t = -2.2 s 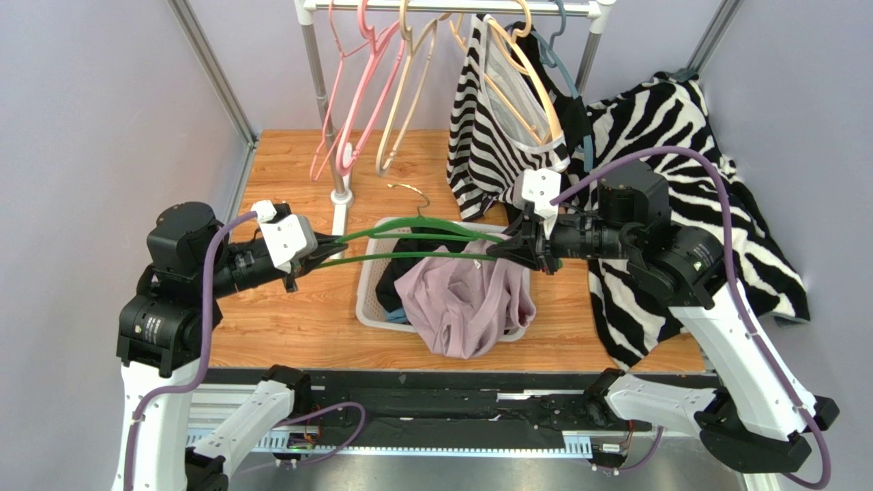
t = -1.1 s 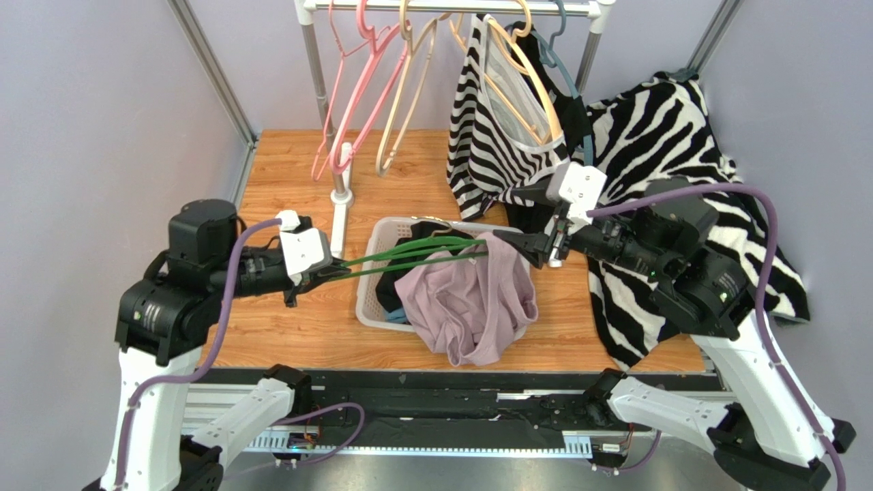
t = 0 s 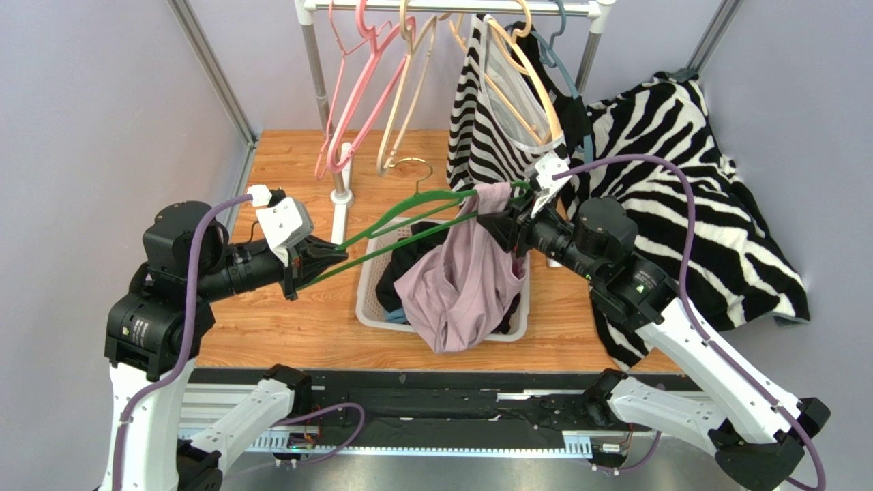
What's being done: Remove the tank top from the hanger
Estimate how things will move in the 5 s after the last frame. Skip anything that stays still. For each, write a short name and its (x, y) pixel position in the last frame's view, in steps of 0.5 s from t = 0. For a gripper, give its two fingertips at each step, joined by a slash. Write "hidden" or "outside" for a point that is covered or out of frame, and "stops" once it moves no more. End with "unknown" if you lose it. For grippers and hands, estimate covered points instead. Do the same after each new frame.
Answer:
green hanger: (416, 215) (409, 216) (385, 227) (307, 155) (285, 117) (329, 136) (344, 151) (357, 173) (375, 203) (437, 260) (442, 284)
mauve tank top: (461, 277) (468, 270) (488, 246) (473, 263) (453, 271) (451, 285) (445, 286) (446, 284) (448, 278) stops
robot's left gripper: (347, 252)/(347, 252) (342, 249)/(342, 249) (310, 273)/(310, 273) (253, 234)/(253, 234) (237, 210)/(237, 210) (266, 223)/(266, 223) (276, 231)/(276, 231) (282, 238)/(282, 238) (295, 263)/(295, 263) (343, 279)/(343, 279) (349, 297)/(349, 297)
robot's right gripper: (479, 217)/(484, 213) (503, 194)/(503, 194) (547, 140)/(547, 140) (473, 172)/(473, 172) (416, 198)/(416, 198) (424, 279)/(424, 279) (412, 300)/(414, 300) (420, 288)/(434, 276) (453, 287)/(469, 249) (524, 298)/(543, 249) (506, 279)/(525, 235)

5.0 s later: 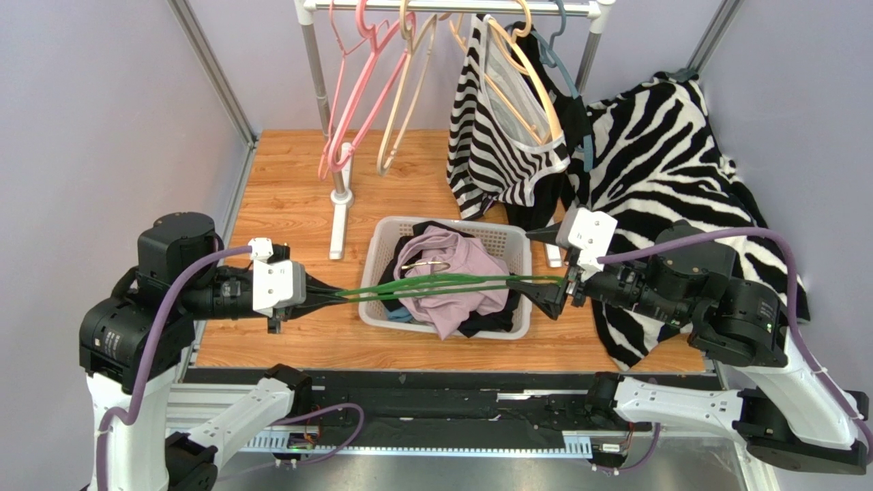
green hanger: (442, 284) (441, 294) (443, 296) (453, 285) (499, 200) (475, 123) (477, 110) (474, 107) (466, 84) (452, 84) (435, 85)
robot's left gripper: (349, 297)/(349, 297) (349, 301)/(349, 301) (346, 290)/(347, 310) (295, 247)/(321, 289) (272, 229)/(312, 265) (267, 239)/(308, 276) (268, 246)/(309, 284) stops
robot's right gripper: (506, 279)/(525, 235) (511, 300)/(516, 278) (519, 309)/(519, 309) (545, 305)/(545, 305) (568, 247)/(568, 247) (515, 168)/(515, 168) (523, 157)/(523, 157) (509, 146)/(509, 146) (493, 117)/(493, 117) (471, 118)/(471, 118) (456, 116)/(456, 116)

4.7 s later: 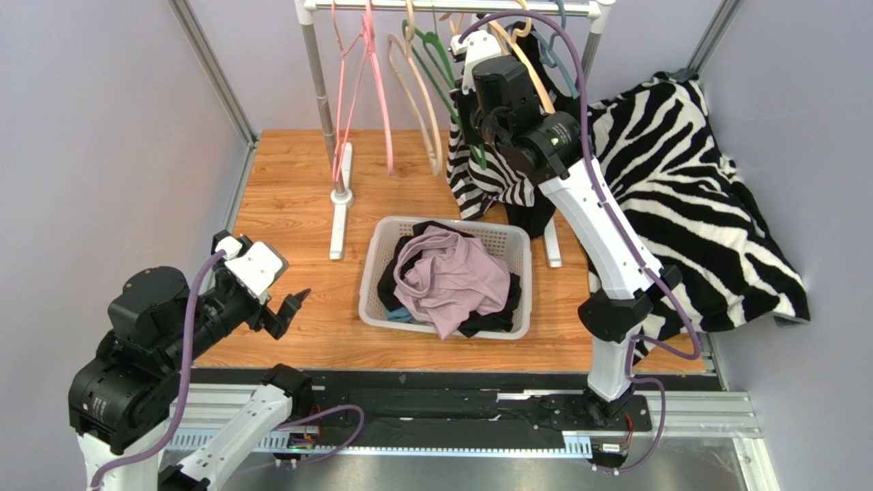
green hanger: (447, 85) (428, 85) (434, 93) (443, 98) (439, 96) (436, 97) (431, 95) stops
black and white striped tank top: (499, 134) (499, 134) (499, 134) (499, 134) (499, 134) (499, 134) (496, 134) (489, 134) (481, 134) (486, 137) (478, 142)
peach plastic hanger: (510, 75) (510, 75) (510, 75) (510, 75) (510, 75) (510, 75) (508, 74) (501, 74) (488, 73) (498, 74) (487, 79)
robot's right gripper: (469, 116)/(469, 116) (452, 117)/(452, 117) (463, 125)/(494, 115) (537, 106)/(560, 103) (524, 123)/(551, 119) (539, 113)/(576, 108) (530, 133)/(562, 128) (523, 143)/(534, 141) (512, 130)/(523, 127) (548, 95)/(560, 94) (515, 100)/(527, 98)

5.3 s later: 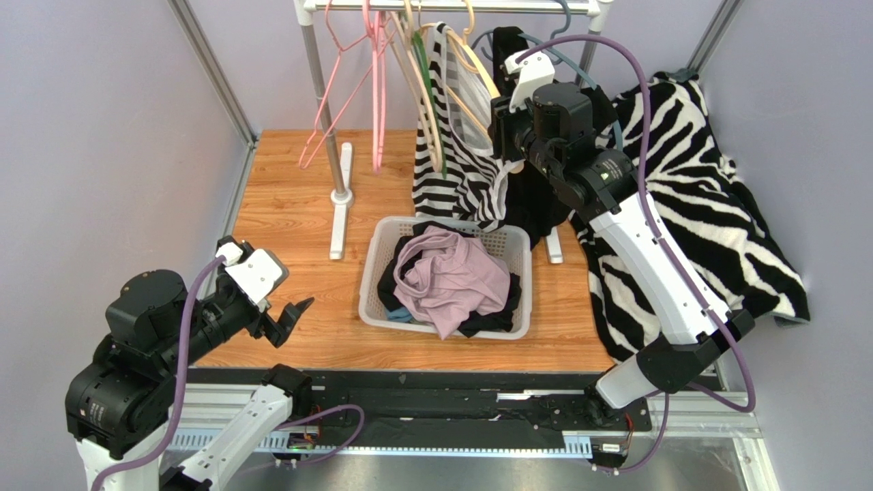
black and white striped tank top: (461, 142) (461, 145) (460, 142) (468, 142) (461, 137) (464, 144) (461, 145) (462, 139) (465, 124) (482, 132) (500, 148)
peach plastic hanger: (468, 79) (468, 82) (467, 79) (482, 79) (467, 74) (464, 81) (464, 79) (469, 74) (477, 63) (496, 70) (514, 81)
robot's right gripper: (492, 129)/(509, 124) (487, 150)/(511, 142) (486, 146)/(497, 142) (506, 126)/(518, 123) (492, 116)/(503, 112) (487, 119)/(516, 111) (482, 142)/(493, 139) (488, 136)/(497, 134) (490, 118)/(499, 116) (510, 134)/(519, 131) (535, 167)/(545, 163)

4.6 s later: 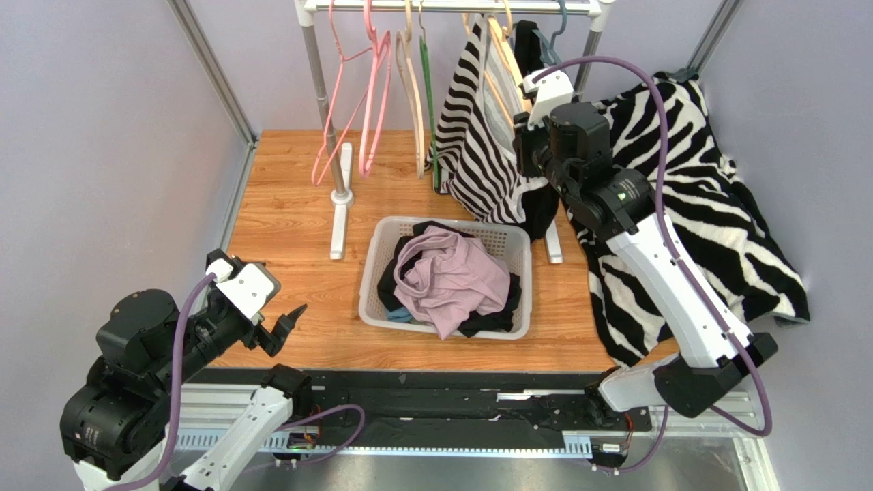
black and white striped tank top: (488, 136) (505, 153) (564, 156) (535, 201) (511, 159) (468, 201) (452, 247) (447, 273) (442, 274) stops
peach plastic hanger: (503, 74) (518, 84) (622, 67) (581, 59) (532, 54) (427, 104) (426, 218) (422, 253) (414, 252) stops
robot's left gripper: (268, 265)/(306, 304) (267, 266)/(306, 305) (270, 267)/(308, 307) (277, 272)/(312, 313) (281, 272)/(315, 315) (287, 275)/(319, 319) (320, 264)/(345, 314) (359, 249)/(374, 296) (371, 239)/(386, 278) (379, 240)/(389, 264) (383, 251)/(384, 252)
robot's right gripper: (518, 143)/(527, 140) (547, 174)/(556, 170) (628, 190)/(637, 180) (570, 173)/(578, 164) (554, 136)/(562, 127) (483, 194)/(489, 186) (505, 287)/(509, 278) (489, 309)/(492, 300) (479, 309)/(483, 300) (472, 311)/(476, 302) (471, 311)/(474, 302)

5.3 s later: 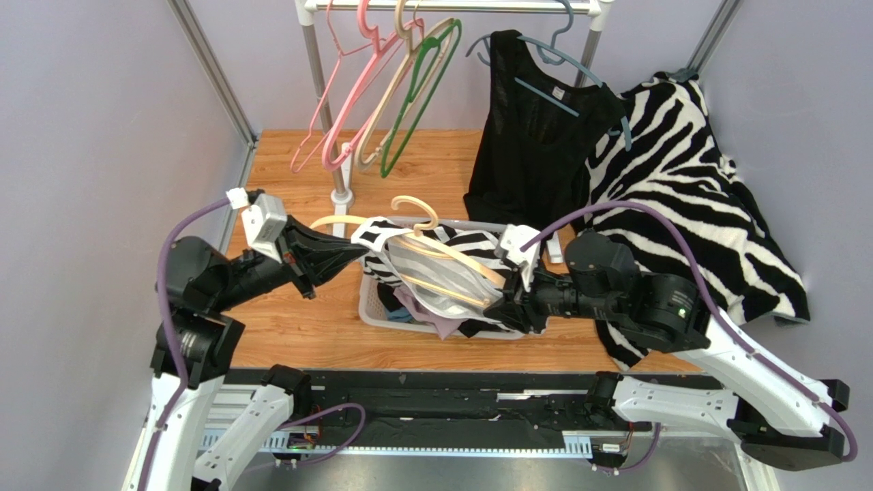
black and white striped tank top: (436, 273) (442, 280) (441, 288) (439, 288) (437, 290) (436, 287) (440, 285) (440, 288) (434, 295) stops
peach plastic hanger: (416, 252) (454, 274) (457, 282) (429, 280) (422, 283) (422, 278) (431, 276) (427, 283) (413, 291) (388, 285) (383, 278)
robot's left gripper: (367, 244)/(367, 244) (352, 241)/(352, 241) (353, 242)/(353, 242) (326, 225)/(352, 263) (355, 237)/(367, 290) (356, 246)/(364, 300) (329, 235)/(351, 282) (357, 257)/(363, 299) (368, 276)/(367, 315) (377, 268)/(375, 301) (379, 279)/(378, 285)
robot's right gripper: (485, 312)/(488, 303) (518, 332)/(521, 323) (523, 341)/(525, 331) (511, 328)/(513, 318) (504, 330)/(506, 319) (503, 323)/(505, 312) (521, 322)/(522, 311) (517, 325)/(519, 314) (505, 328)/(506, 317) (482, 317)/(483, 307) (478, 312)/(479, 302)

